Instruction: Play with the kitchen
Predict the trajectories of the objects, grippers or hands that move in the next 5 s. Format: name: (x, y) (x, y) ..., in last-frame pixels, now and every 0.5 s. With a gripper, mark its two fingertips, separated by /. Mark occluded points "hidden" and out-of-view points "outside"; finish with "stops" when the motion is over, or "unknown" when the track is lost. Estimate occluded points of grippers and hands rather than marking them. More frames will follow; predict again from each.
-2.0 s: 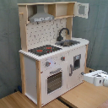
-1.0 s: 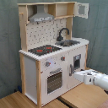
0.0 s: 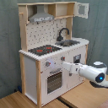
gripper: (64, 63)/(71, 64) (60, 62)/(66, 63) (56, 61)/(63, 64) (55, 61)/(61, 65) (55, 61)/(59, 66) (52, 61)/(56, 67) (49, 61)/(52, 67) (46, 61)/(50, 67) (47, 64)/(47, 64) stops

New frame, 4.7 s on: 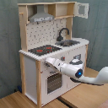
gripper: (47, 64)/(47, 64) (47, 64)/(47, 64) (47, 64)/(47, 64) (47, 64)/(47, 64) (47, 64)/(47, 64) (47, 64)/(47, 64) (47, 64)/(47, 64) (45, 65)/(48, 63) (44, 66)/(50, 62) (44, 65)/(50, 62) (44, 64)/(50, 63)

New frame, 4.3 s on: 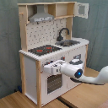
gripper: (44, 65)/(50, 62) (44, 64)/(50, 63) (44, 64)/(50, 64) (44, 65)/(50, 63) (45, 66)/(52, 63) (47, 66)/(54, 64) (51, 66)/(58, 64) (55, 59)/(63, 58) (57, 48)/(65, 49) (62, 36)/(71, 38) (69, 28)/(77, 32)

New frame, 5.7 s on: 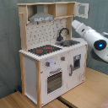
gripper: (77, 22)/(84, 29) (83, 18)/(89, 26) (89, 13)/(94, 22) (96, 8)/(99, 18) (102, 4)/(104, 15) (106, 2)/(106, 13) outside outside outside outside outside

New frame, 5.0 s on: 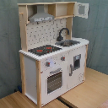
white toy microwave door: (82, 10) (82, 10) (82, 10) (82, 10) (82, 10) (82, 10) (82, 10) (82, 10) (79, 10) (77, 10) (75, 10)
gripper: outside outside outside outside (106, 7)/(106, 7) (104, 7)/(104, 7) (100, 7)/(100, 7) (93, 9)/(93, 9) (85, 11)/(85, 11) (81, 12)/(81, 12) (77, 11)/(77, 11)

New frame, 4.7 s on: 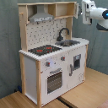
white toy microwave door: (76, 10) (74, 10) (71, 10) (69, 10) (67, 10) (66, 10) stops
gripper: (80, 11)/(80, 11) (76, 11)/(76, 11) (72, 10)/(72, 10) (69, 9)/(69, 9) (65, 9)/(65, 9) (63, 9)/(63, 9) (62, 10)/(62, 10) (62, 4)/(63, 8) (62, 1)/(63, 11) (65, 3)/(66, 12) (67, 3)/(68, 12)

